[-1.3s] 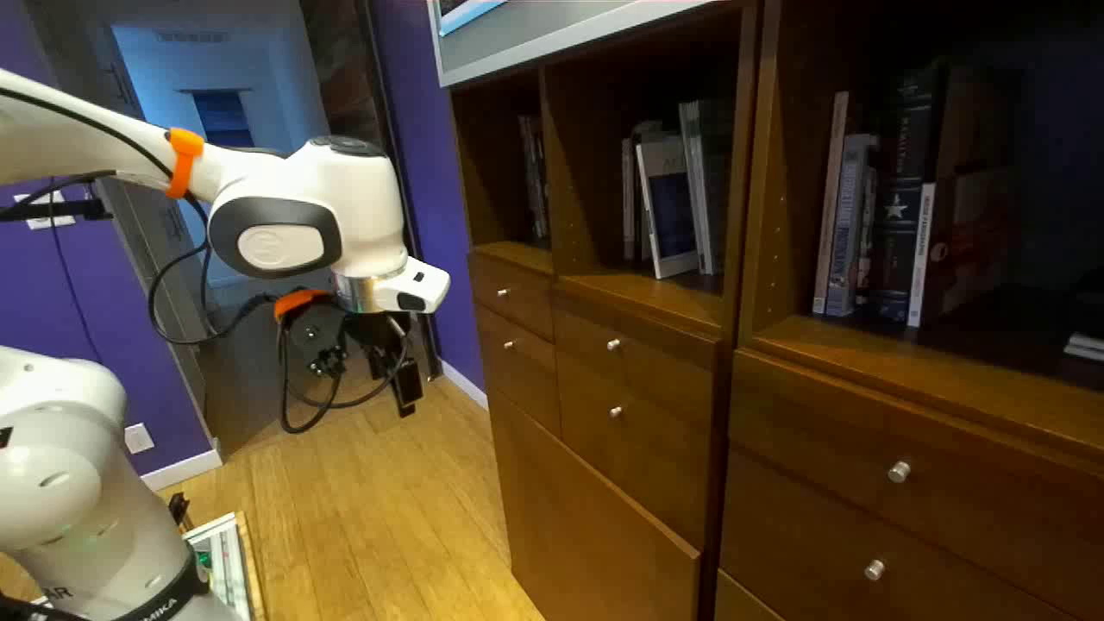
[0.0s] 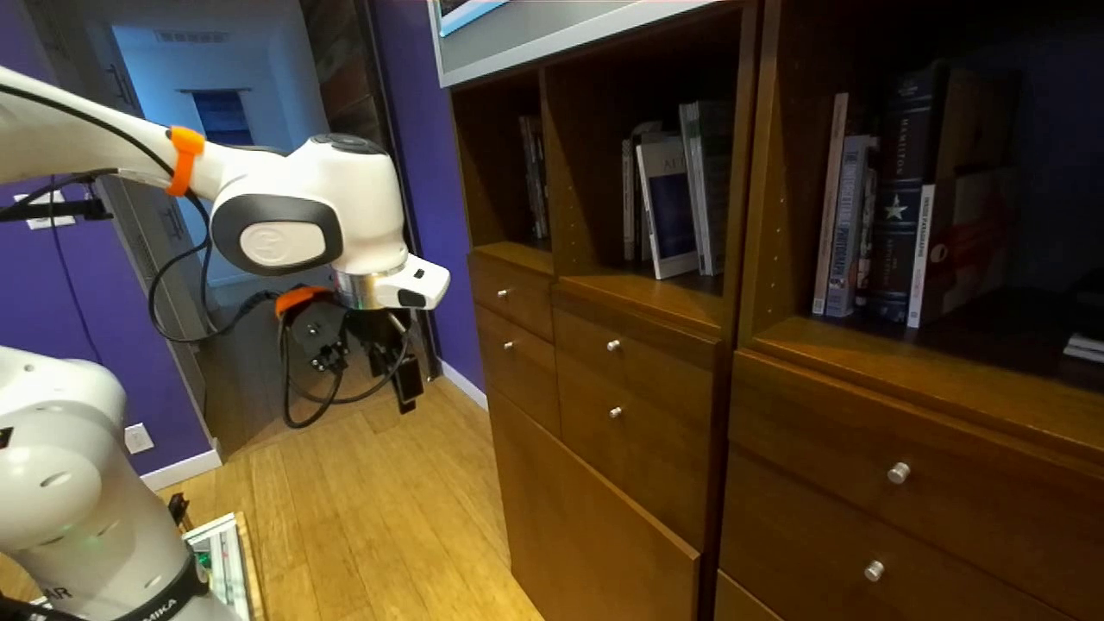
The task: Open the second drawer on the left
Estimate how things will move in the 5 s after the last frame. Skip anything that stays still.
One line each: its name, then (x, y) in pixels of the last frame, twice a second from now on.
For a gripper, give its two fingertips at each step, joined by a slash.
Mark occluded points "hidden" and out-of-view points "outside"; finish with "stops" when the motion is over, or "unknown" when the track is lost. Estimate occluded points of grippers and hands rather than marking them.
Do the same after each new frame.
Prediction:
gripper: (407, 410)/(382, 376) (396, 373)/(373, 344) (410, 351)/(394, 326) (445, 342)/(428, 323) (453, 342)/(435, 324) (462, 334)/(445, 317) (482, 343)/(466, 329) (499, 350)/(483, 337) (512, 350)/(502, 342) (509, 349)/(506, 347) (499, 352)/(496, 349)

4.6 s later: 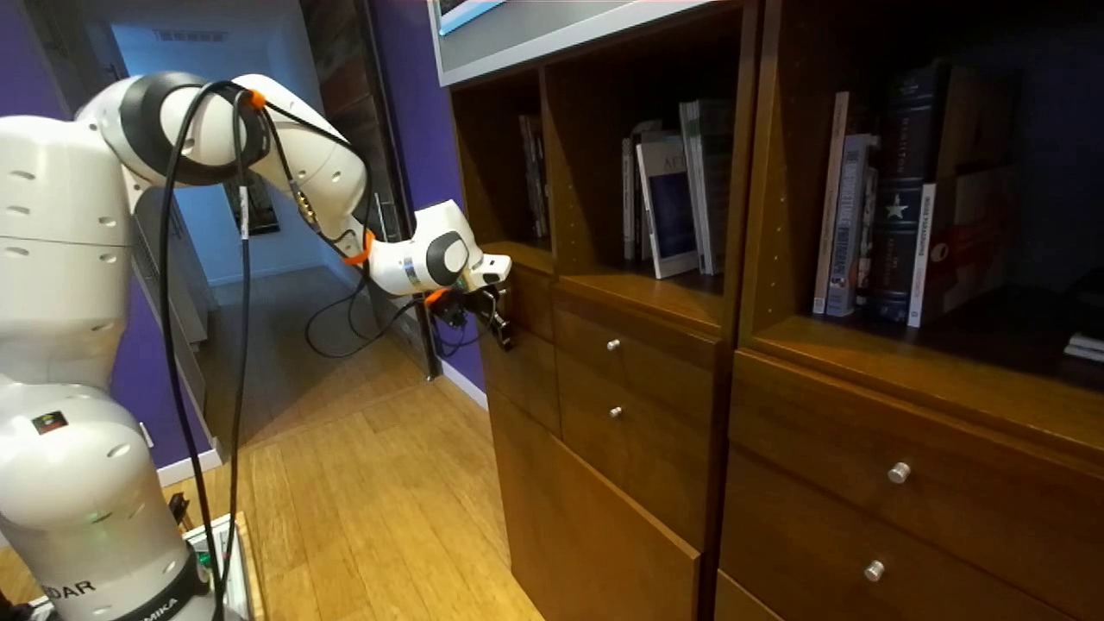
brown wooden drawer: (519, 366) (502, 374) (485, 383) (477, 386) (476, 386) (476, 386) (476, 386) (476, 386) (473, 388) stops
gripper: (509, 349)/(506, 347) (492, 354)/(489, 352) (433, 387)/(429, 382) (393, 422)/(385, 406) (400, 357)/(391, 339) (434, 297)/(423, 283) (460, 314)/(445, 303) (461, 342)/(446, 330) (453, 362)/(438, 348) (440, 369)/(423, 354) (436, 369)/(419, 354)

